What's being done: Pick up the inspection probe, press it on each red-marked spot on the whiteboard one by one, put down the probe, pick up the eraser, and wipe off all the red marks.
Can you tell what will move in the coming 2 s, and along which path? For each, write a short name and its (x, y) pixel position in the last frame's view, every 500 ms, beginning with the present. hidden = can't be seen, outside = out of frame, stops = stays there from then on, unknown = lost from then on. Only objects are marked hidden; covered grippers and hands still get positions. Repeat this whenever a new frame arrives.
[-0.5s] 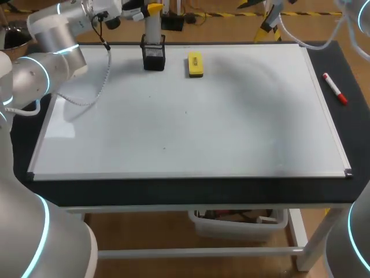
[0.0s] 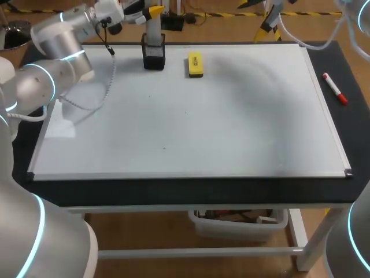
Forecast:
grey cylindrical inspection probe: (153, 20) (154, 25) (154, 30) (154, 34) (154, 37)
robot's left gripper: (158, 1) (158, 6) (158, 12) (158, 16) (158, 20)

